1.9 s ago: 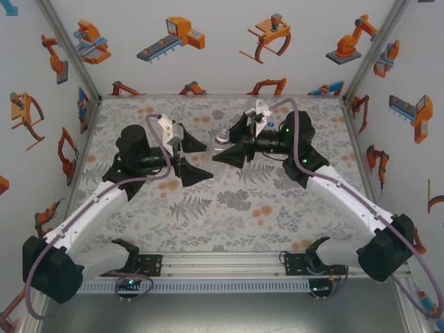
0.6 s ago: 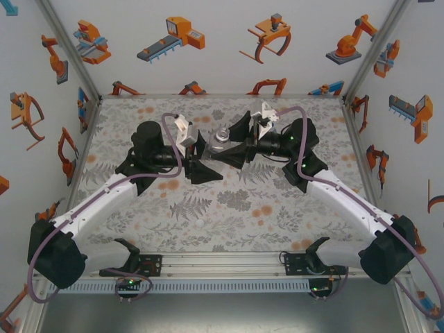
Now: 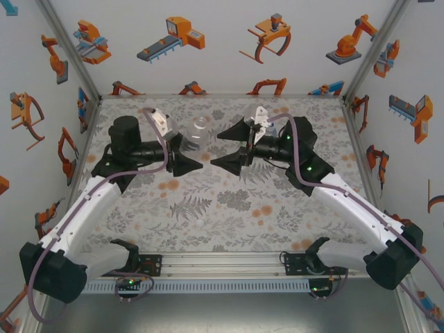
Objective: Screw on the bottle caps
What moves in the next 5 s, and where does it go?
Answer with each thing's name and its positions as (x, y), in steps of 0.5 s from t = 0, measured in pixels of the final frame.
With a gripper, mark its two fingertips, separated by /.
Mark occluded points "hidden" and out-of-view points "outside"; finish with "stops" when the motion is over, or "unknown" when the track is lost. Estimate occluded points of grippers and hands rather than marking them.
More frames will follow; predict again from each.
clear plastic bottle: (193, 144) (161, 133) (151, 130) (149, 130) (149, 130) (148, 129) (148, 129) (161, 132) (180, 140) (183, 142) (183, 142)
blue and white bottle cap: (200, 223) (200, 223) hidden hidden hidden hidden hidden hidden (250, 194) stops
robot's left gripper: (199, 142)/(201, 156) (159, 129)/(172, 138) (145, 129)/(160, 136) (144, 129)/(160, 136) (144, 129)/(160, 136) (144, 129)/(159, 135) (142, 128)/(158, 133) (158, 132)/(171, 138) (185, 140)/(193, 148) stops
robot's right gripper: (213, 151)/(218, 130) (196, 174)/(203, 163) (189, 210)/(198, 200) (187, 216)/(196, 206) (188, 220)/(194, 211) (188, 218)/(193, 211) (189, 216)/(194, 210) (213, 192)/(219, 188) (247, 185)/(254, 184) stops

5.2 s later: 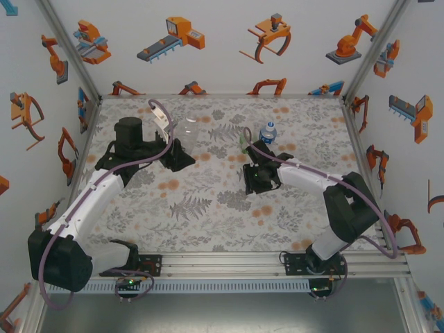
blue and white bottle cap: (252, 194) (252, 194) (250, 195) (248, 196) (248, 196) (245, 195) (242, 195) stops
robot's right gripper: (245, 182)/(254, 182) (245, 185)/(254, 184) (245, 186)/(252, 186) (238, 181)/(242, 181) (247, 183)/(252, 186) (246, 184)/(249, 186) (248, 184)/(250, 186) (253, 184)/(257, 187) (246, 179)/(254, 180) (235, 183)/(244, 181) (234, 186)/(243, 184)

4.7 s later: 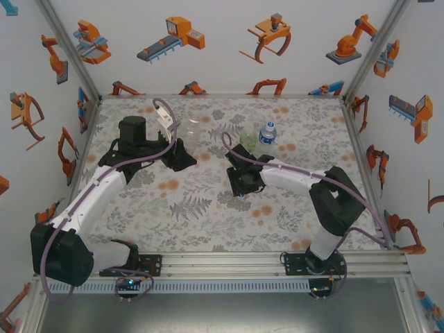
clear plastic bottle: (185, 142) (185, 142) (185, 142) (185, 142) (191, 150) (198, 173) (197, 179) (197, 182) stops
blue and white bottle cap: (241, 194) (241, 194) (241, 194) (241, 192) hidden (236, 175) (233, 179) (229, 181) (226, 182) (223, 181) (222, 179)
robot's left gripper: (189, 142)/(197, 150) (189, 142)/(197, 150) (189, 142)/(197, 150) (189, 142)/(197, 150) (194, 148)/(201, 158) (205, 165)/(207, 181) (207, 175)/(206, 192) (207, 180)/(205, 197) (207, 181)/(205, 198) (206, 182)/(204, 199) (201, 177)/(202, 193)
robot's right gripper: (232, 184)/(242, 182) (234, 186)/(243, 184) (234, 185)/(242, 183) (233, 183)/(240, 181) (231, 165)/(237, 161) (231, 173)/(234, 164) (230, 183)/(230, 173) (226, 183)/(226, 173) (223, 185)/(223, 175) (222, 187)/(221, 177) (223, 162)/(228, 163)

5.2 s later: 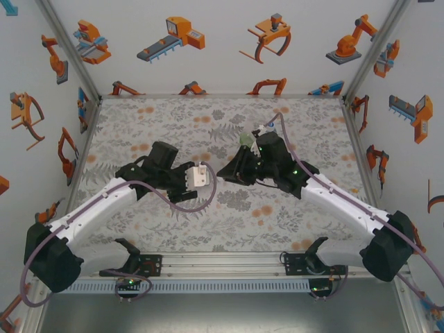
robot's left gripper: (199, 179)/(201, 194) (208, 176)/(208, 192) (210, 178)/(209, 195) (210, 181)/(209, 197) (210, 181)/(209, 197) (205, 179)/(205, 195) (202, 177)/(203, 193) (206, 178)/(207, 194) (209, 180)/(208, 196) stops
robot's right gripper: (223, 163)/(228, 167) (222, 155)/(233, 156) (227, 175)/(230, 155) (226, 190)/(225, 174) (224, 186)/(223, 176) (220, 169)/(224, 165) (226, 161)/(230, 165) (224, 151)/(236, 151) (227, 178)/(230, 159) (225, 187)/(224, 170) (222, 184)/(222, 174)

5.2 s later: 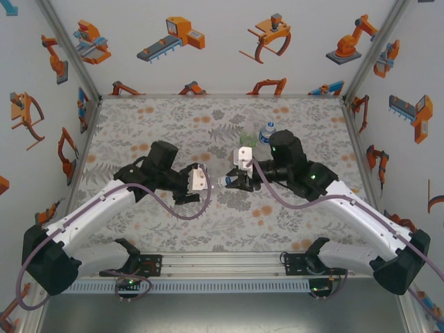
robot's right gripper: (221, 182)/(221, 173) (226, 163)/(231, 165) (227, 161)/(234, 165) (230, 162)/(238, 152) (228, 188)/(226, 170) (224, 189)/(222, 175) (223, 187)/(222, 176) (225, 160)/(231, 161) (228, 160)/(233, 163) (229, 153)/(240, 147) (228, 188)/(227, 169)

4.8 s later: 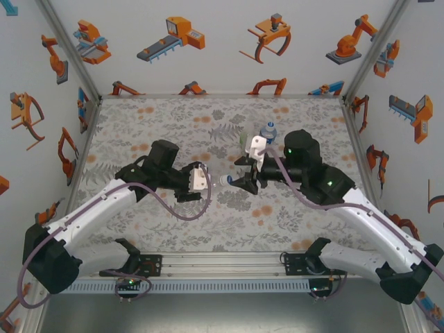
robot's right gripper: (227, 176)/(230, 159) (227, 191)/(224, 175) (224, 192)/(221, 178) (221, 187)/(221, 177) (226, 163)/(231, 164) (228, 161)/(234, 164) (230, 156)/(241, 149) (229, 191)/(227, 172) (227, 192)/(224, 178) (222, 188)/(220, 178) (220, 162)/(225, 160)

